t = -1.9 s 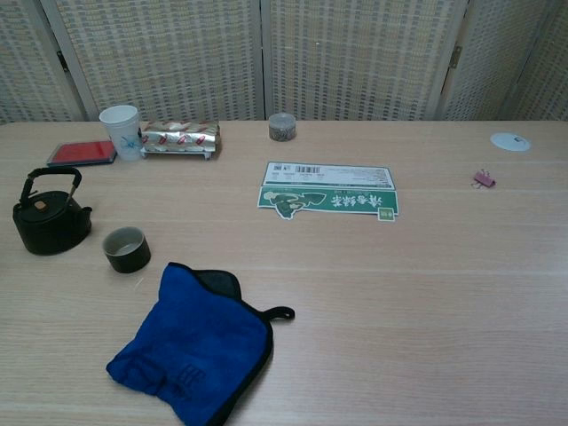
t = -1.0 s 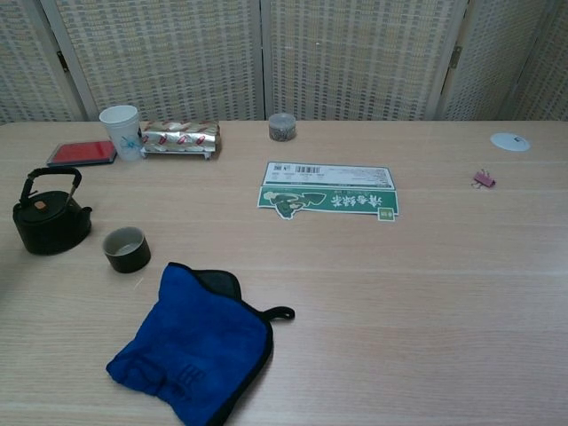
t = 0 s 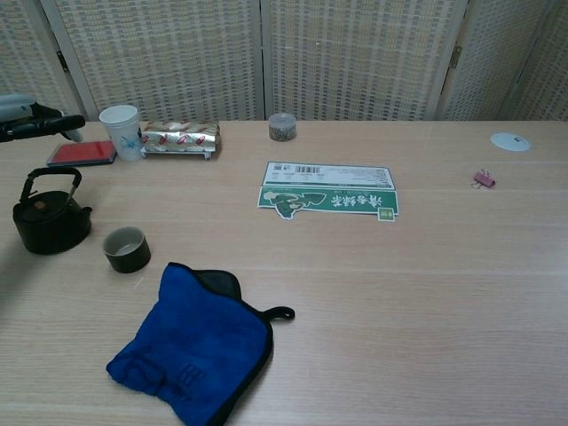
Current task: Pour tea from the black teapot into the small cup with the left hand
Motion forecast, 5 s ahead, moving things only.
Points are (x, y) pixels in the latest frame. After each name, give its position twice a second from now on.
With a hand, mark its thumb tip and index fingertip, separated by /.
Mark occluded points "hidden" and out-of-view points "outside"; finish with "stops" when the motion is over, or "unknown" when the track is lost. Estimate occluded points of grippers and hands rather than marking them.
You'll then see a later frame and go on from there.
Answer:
left robot hand: (83, 121)/(79, 139) (86, 146)/(67, 165) (83, 156)/(61, 178) (75, 148)/(52, 174) (58, 150)/(36, 171) (36, 177)/(19, 171) (58, 191)/(51, 171) (61, 211)/(61, 176) (42, 221)/(52, 180) (42, 203)/(40, 175) (34, 218)/(17, 199)

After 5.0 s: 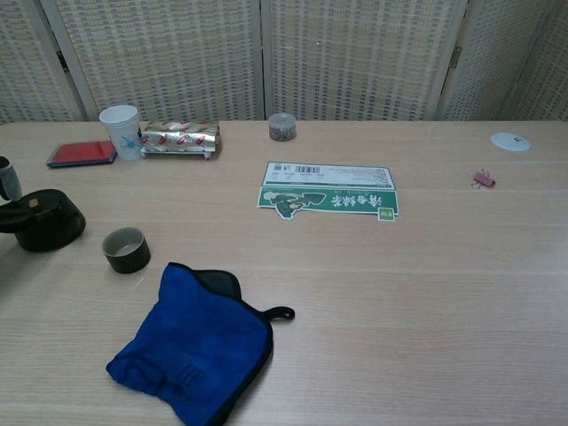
black teapot: (45, 220) (45, 220) (45, 220) (45, 223) (44, 225) (41, 229) (37, 231) (19, 225) (9, 215) (12, 206) (28, 207)
left robot hand: (34, 218)/(17, 199) (29, 230)/(16, 214) (31, 241)/(15, 221) (32, 250)/(13, 226) (31, 258)/(8, 243) (34, 265)/(3, 246) (44, 217)/(2, 218) (33, 177)/(1, 191) (27, 155)/(0, 171) (31, 156)/(0, 164) (51, 160)/(6, 163)

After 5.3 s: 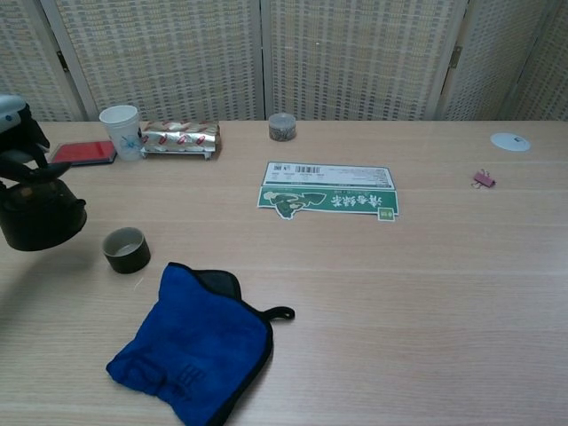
black teapot: (40, 209) (50, 209) (62, 204) (69, 201) (72, 197) (75, 195) (75, 193) (73, 190) (69, 186) stops
left robot hand: (69, 164)/(16, 163) (85, 169)/(29, 163) (97, 172)/(43, 164) (105, 173)/(51, 165) (110, 177)/(58, 167) (114, 178)/(62, 169) (115, 179)/(64, 170) (115, 178)/(63, 170) (112, 177)/(62, 169) stops

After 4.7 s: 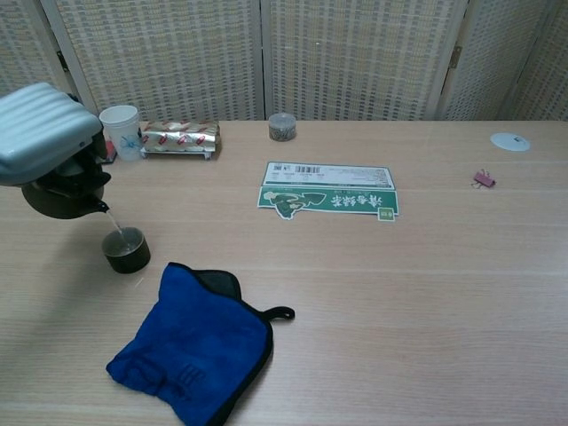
black teapot: (65, 183) (65, 184) (67, 185) (73, 189) (68, 190) (51, 193) (36, 201) (35, 212) (40, 221) (39, 226) (44, 225)
left robot hand: (110, 177)/(60, 169) (110, 178)/(60, 170) (112, 177)/(61, 170) (110, 164)/(57, 157) (93, 150)/(37, 143) (69, 138)/(18, 139) (54, 140)/(8, 147) (57, 158)/(11, 162) (66, 171)/(23, 173) (71, 182)/(33, 182) (73, 181)/(43, 188)

